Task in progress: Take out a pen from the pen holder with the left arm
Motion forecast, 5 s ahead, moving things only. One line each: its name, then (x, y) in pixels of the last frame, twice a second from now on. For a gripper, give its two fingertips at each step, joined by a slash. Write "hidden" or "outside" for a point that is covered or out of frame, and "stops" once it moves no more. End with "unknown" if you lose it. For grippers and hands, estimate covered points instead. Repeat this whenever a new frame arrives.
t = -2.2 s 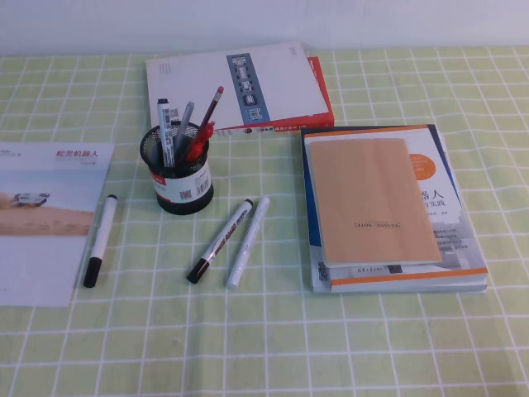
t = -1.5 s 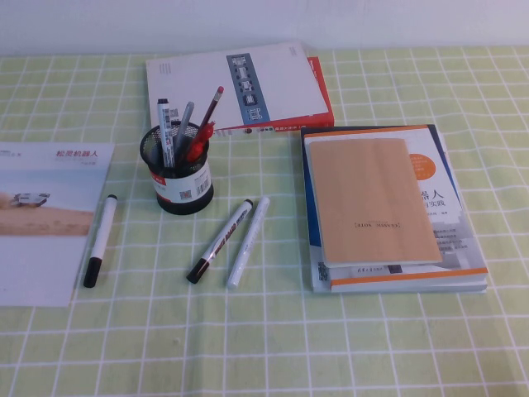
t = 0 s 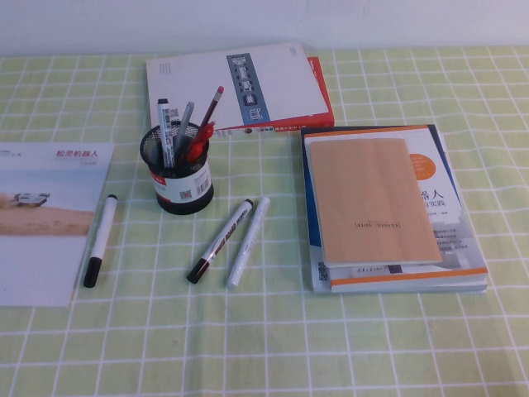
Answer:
white marker with black cap: (168, 149) (168, 149) (168, 149) (168, 149) (168, 149) (168, 149) (168, 149) (166, 150) (164, 151) (156, 131) (124, 112)
robot's left gripper: outside outside (72, 153)/(72, 153) (138, 130)/(138, 130) (153, 110)/(182, 112) (168, 101)/(197, 103) (167, 102)/(191, 103) (172, 115)/(188, 115) (177, 115)/(183, 115) (172, 96)/(178, 96) (142, 37)/(150, 37)

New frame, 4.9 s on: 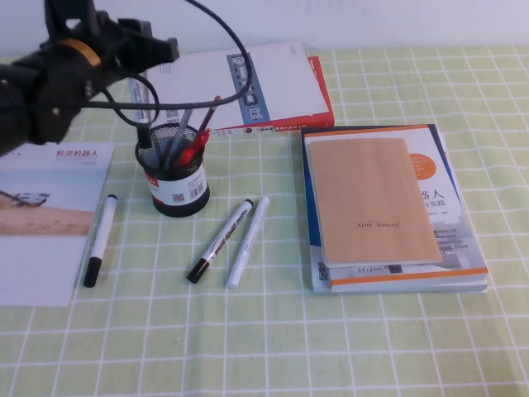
white marker with black cap: (140, 98) (60, 171) (93, 293) (99, 294) (103, 265) (106, 265) (112, 268) stops
robot's left gripper: (153, 41)/(160, 41) (97, 108)/(105, 109) (136, 233)/(143, 234) (133, 246)/(140, 247) (135, 222)/(141, 223) (135, 233)/(141, 234) (133, 230)/(143, 231) (111, 205)/(134, 208) (48, 220)/(48, 220) (19, 346)/(19, 346) outside

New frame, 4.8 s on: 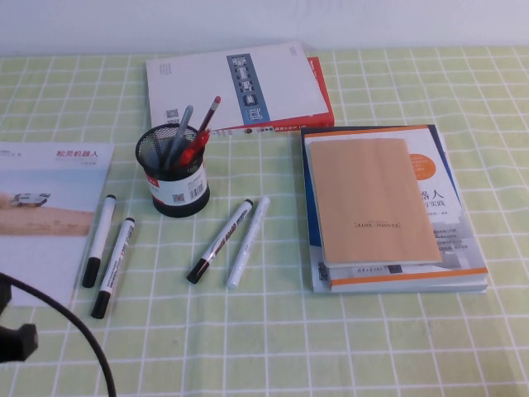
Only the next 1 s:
robot's left gripper: (13, 305)/(13, 305) outside outside

